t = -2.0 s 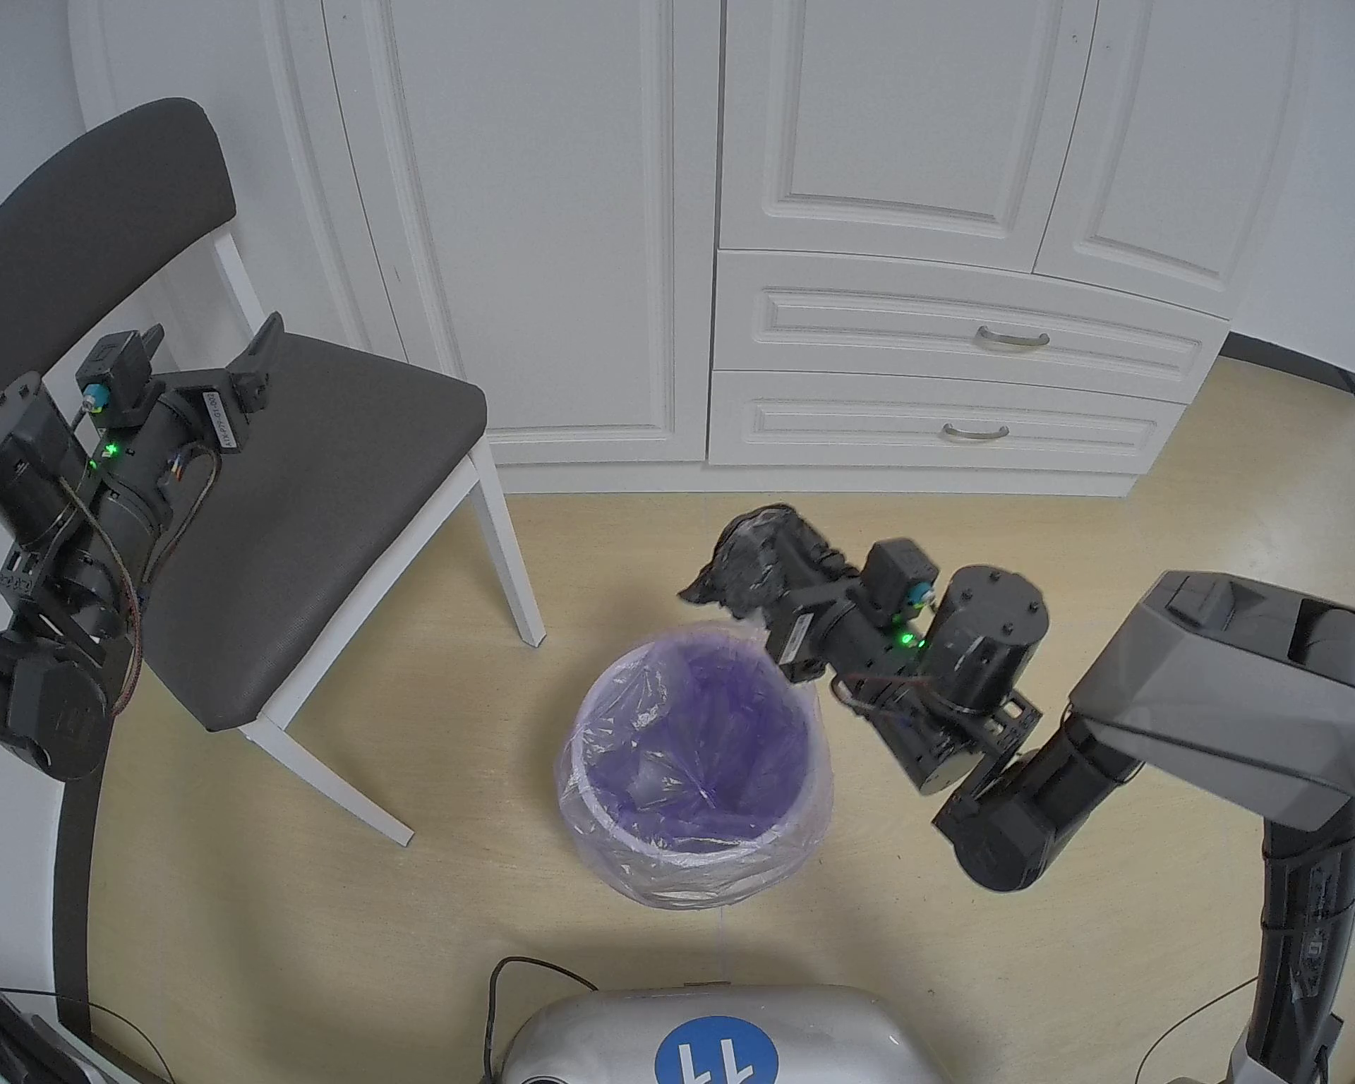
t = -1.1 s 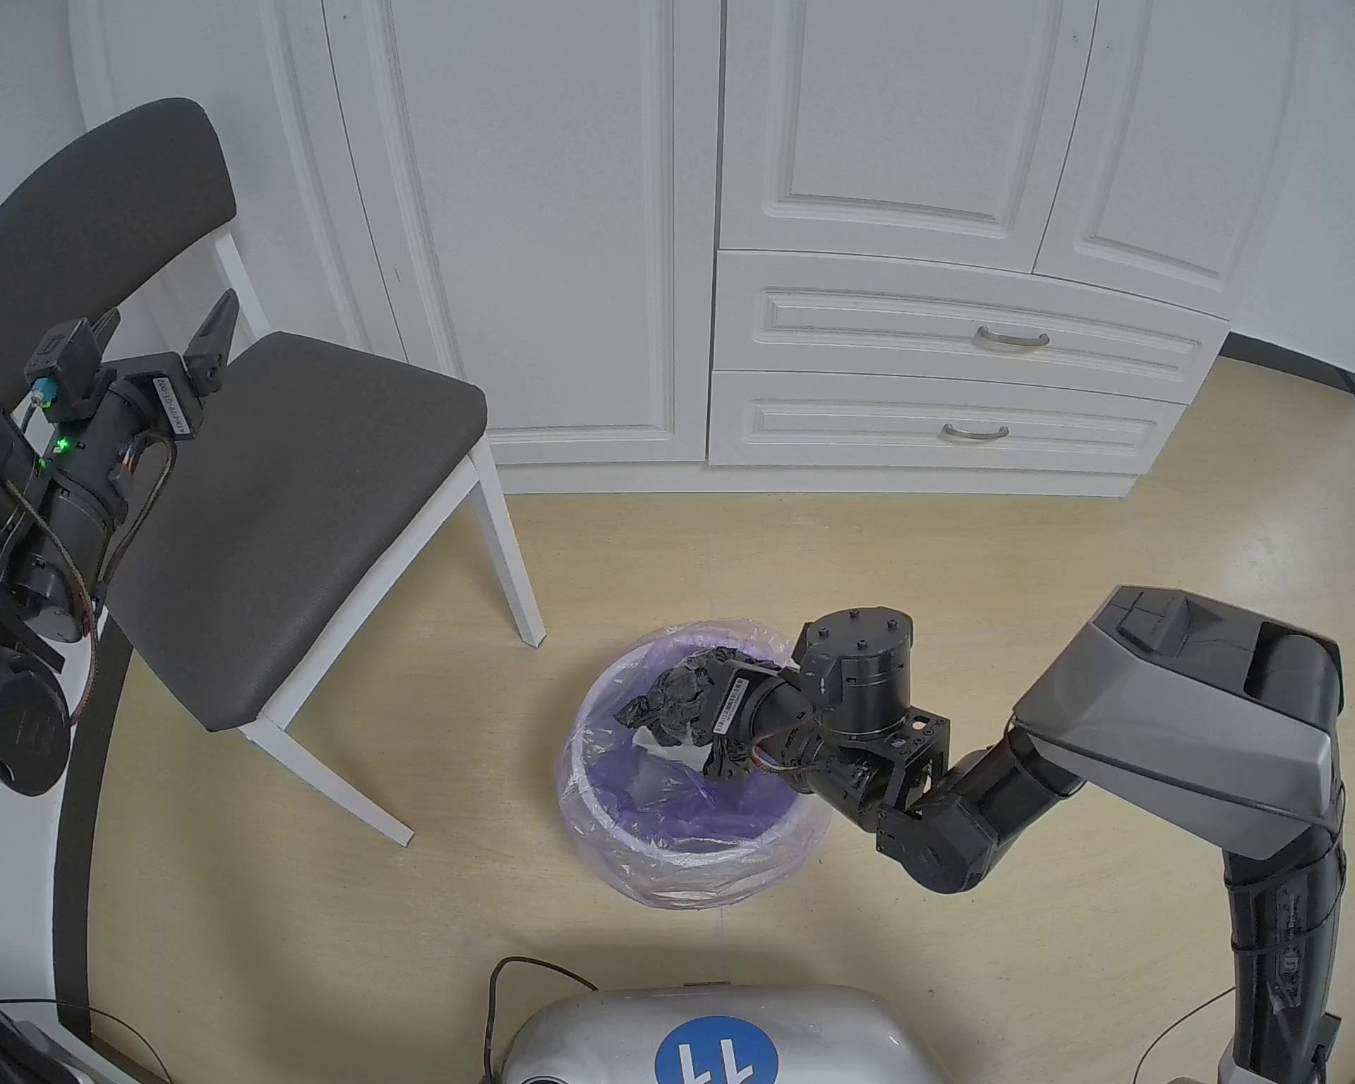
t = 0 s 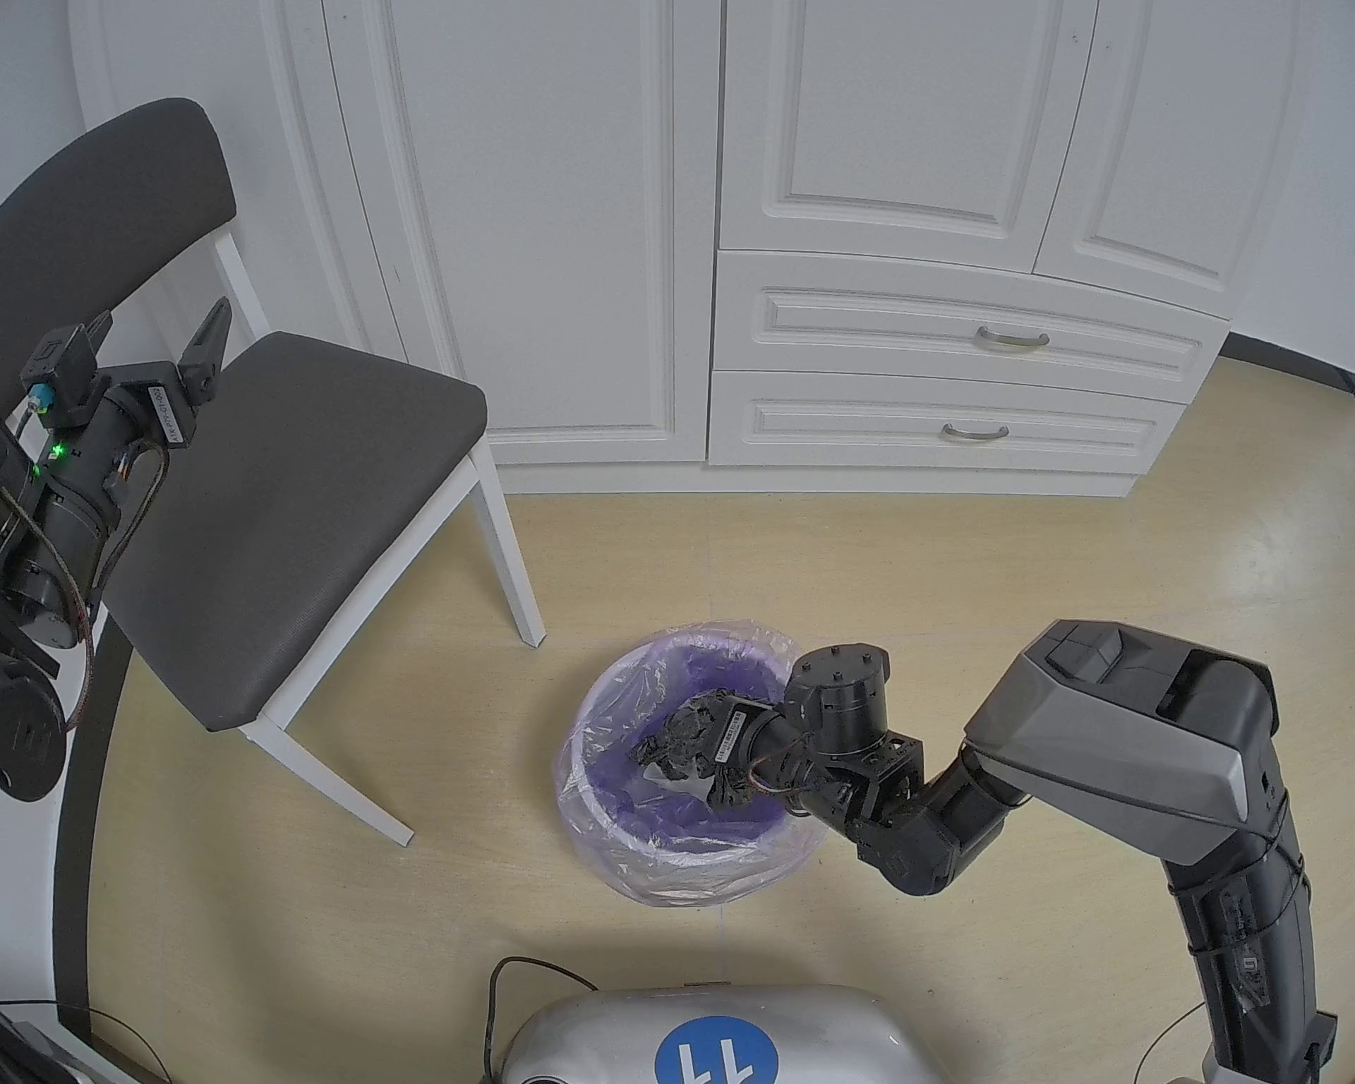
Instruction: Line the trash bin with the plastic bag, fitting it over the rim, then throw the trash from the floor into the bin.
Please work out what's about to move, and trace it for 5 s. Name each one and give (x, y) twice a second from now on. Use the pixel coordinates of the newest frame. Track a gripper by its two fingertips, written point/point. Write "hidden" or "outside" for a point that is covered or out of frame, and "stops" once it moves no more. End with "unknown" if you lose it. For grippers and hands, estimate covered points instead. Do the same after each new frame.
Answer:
crumpled black plastic trash: (692, 743) (674, 749) (664, 736) (692, 738) (694, 738) (687, 753) (689, 779) stops
robot's left gripper: (106, 322)/(218, 307) (115, 330)/(229, 328) (156, 338)/(275, 350) (157, 336)/(278, 348) (163, 341)/(284, 354) (168, 343)/(289, 357) (168, 343)/(289, 357) (167, 342)/(288, 356) (177, 345)/(300, 361) (190, 353)/(313, 371) (226, 370)/(349, 394)
robot's right gripper: (716, 707)/(721, 708) (704, 740)/(709, 741) (692, 699)/(697, 700) (720, 708)/(725, 709) (719, 710)/(724, 710) (702, 717)/(707, 718) (686, 720)/(726, 729) (663, 699)/(744, 720) (719, 639)/(807, 645) (788, 645)/(870, 651) (825, 694)/(904, 698)

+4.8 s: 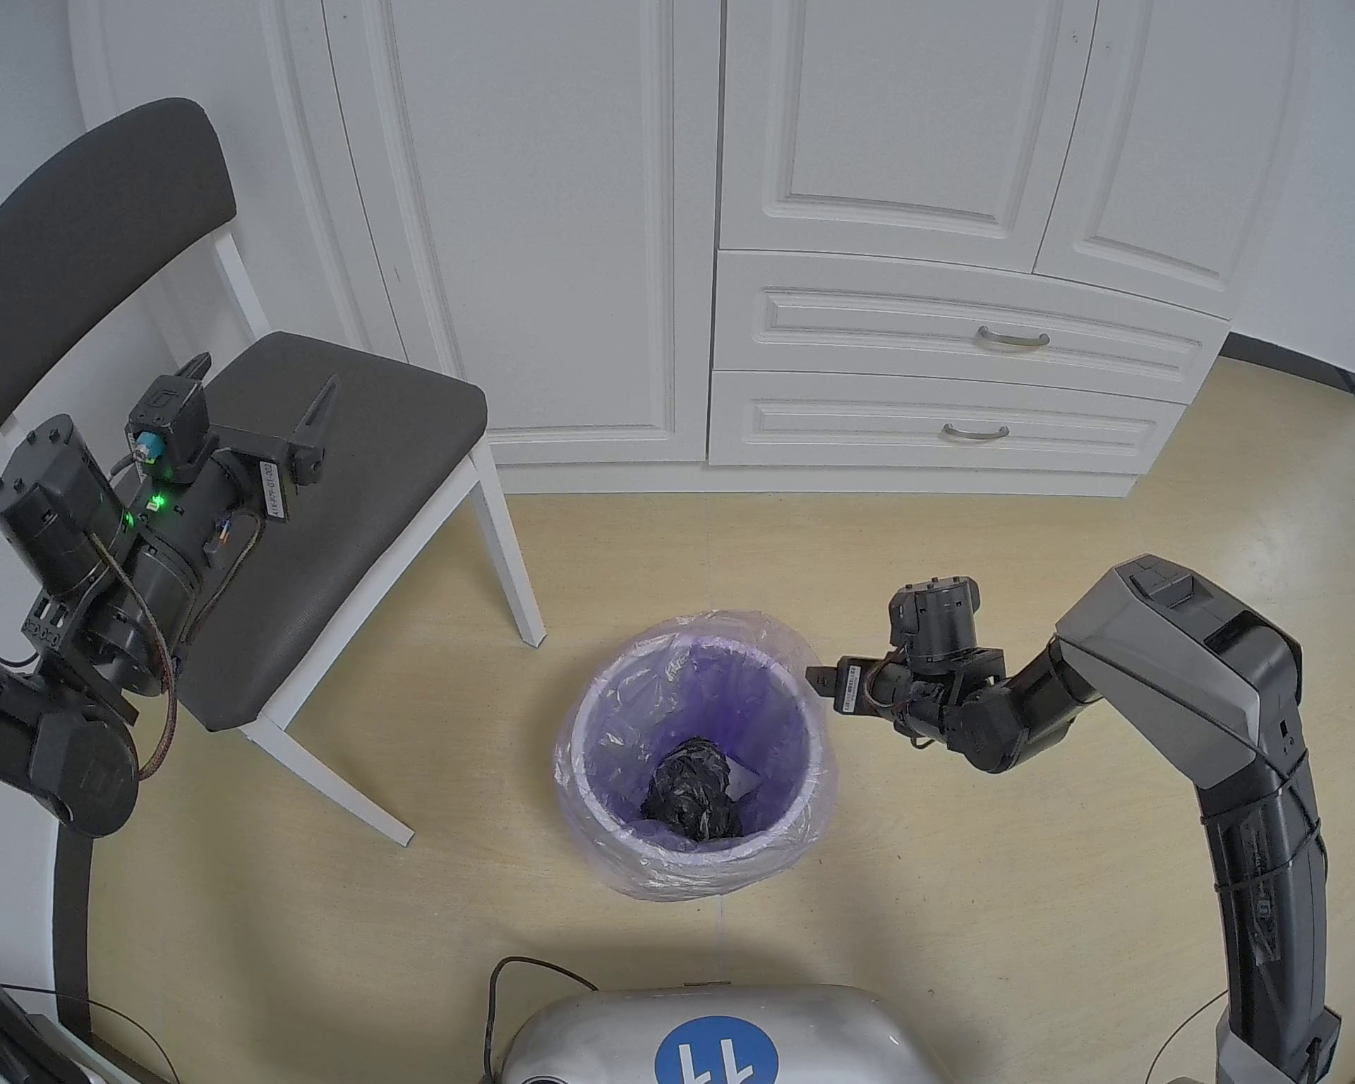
robot's left gripper: (209, 363)/(332, 384) (237, 376)/(360, 402) (245, 383)/(367, 410) (250, 388)/(371, 417) (274, 408)/(396, 441) (287, 454)/(400, 474) (229, 405)/(340, 404) (154, 357)/(267, 347) (18, 327)/(121, 293) outside outside
robot's right gripper: (815, 674)/(896, 679) (813, 717)/(889, 724) (807, 728)/(879, 740) (827, 720)/(901, 728) (852, 688)/(931, 690) (891, 576)/(971, 582) (964, 483)/(1044, 489) (1062, 437)/(1145, 448) (1246, 326)/(1313, 364) outside outside

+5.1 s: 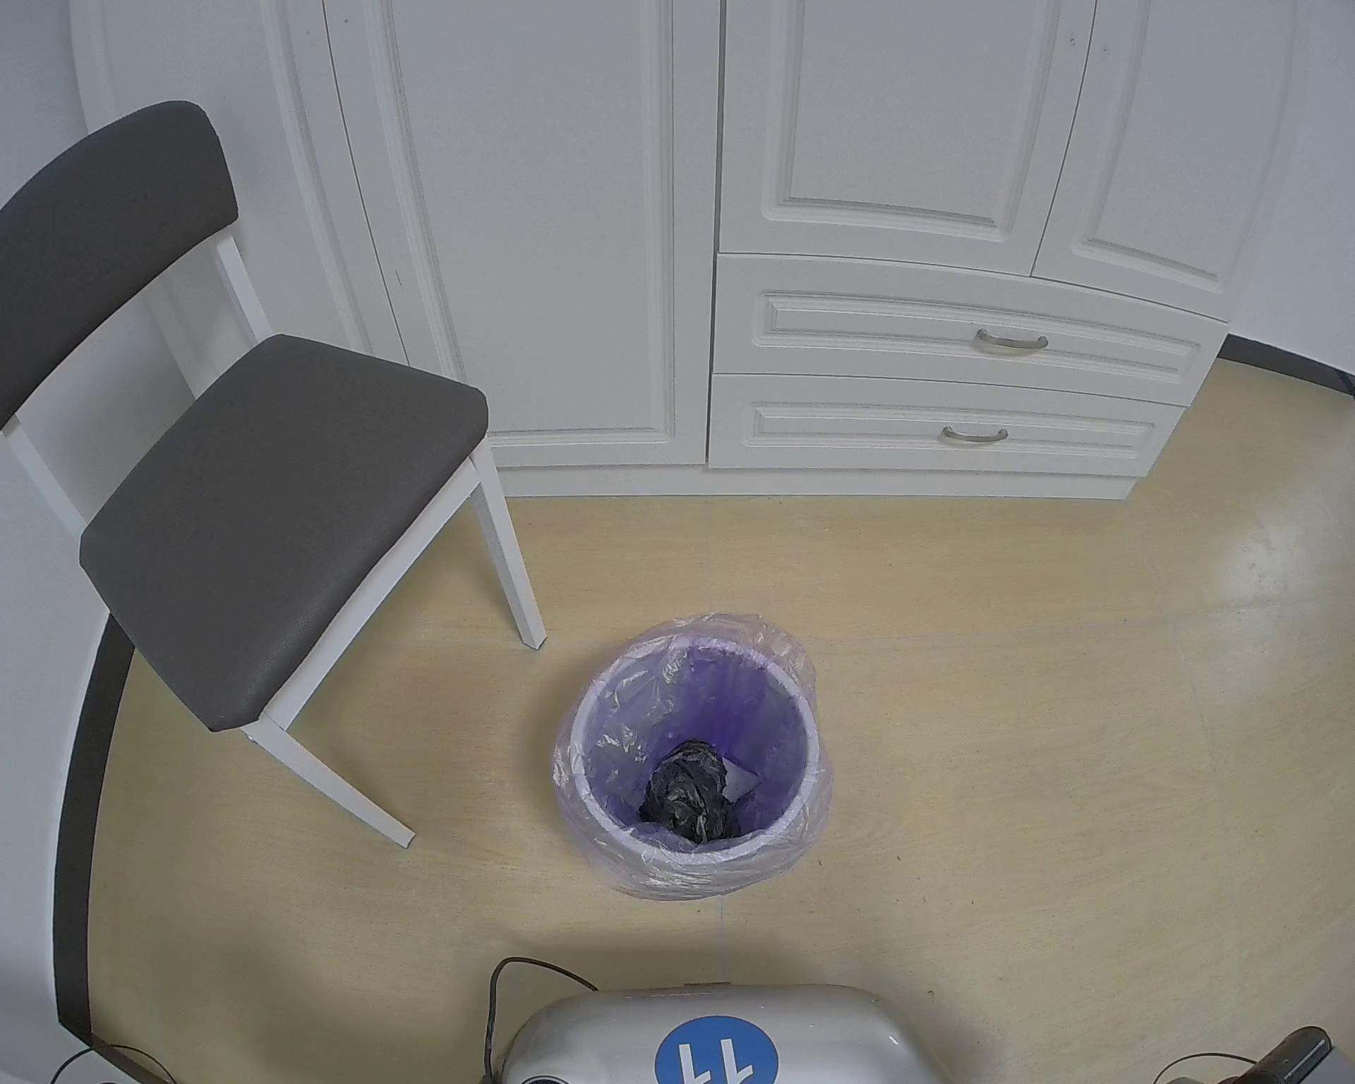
robot's left gripper: outside outside outside outside outside outside outside outside/(40, 867) outside/(50, 874) outside/(99, 913) (23, 885)/(131, 939)

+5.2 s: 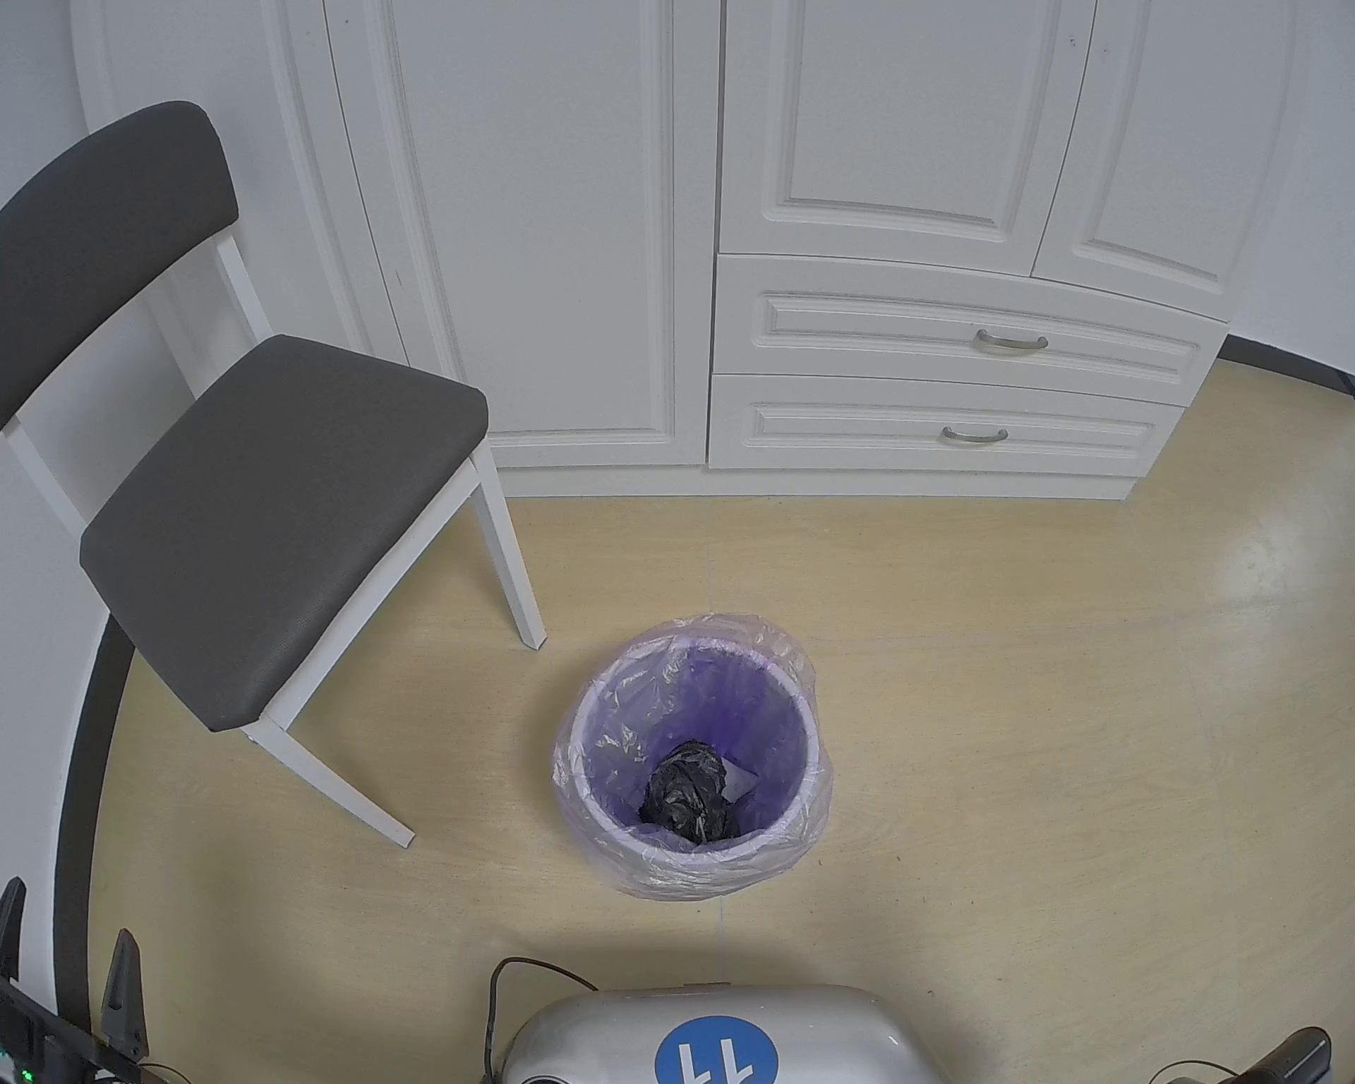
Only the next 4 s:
robot's left gripper: (22, 886)/(126, 936) (22, 884)/(129, 938) (13, 874)/(133, 942) (16, 878)/(131, 940) (37, 895)/(135, 941) (62, 912)/(161, 964) stops
robot's right gripper: outside outside outside outside outside (1334, 849)/outside (1289, 893)/(1347, 864) (1281, 901)/(1346, 864) (1263, 920)/(1334, 875)

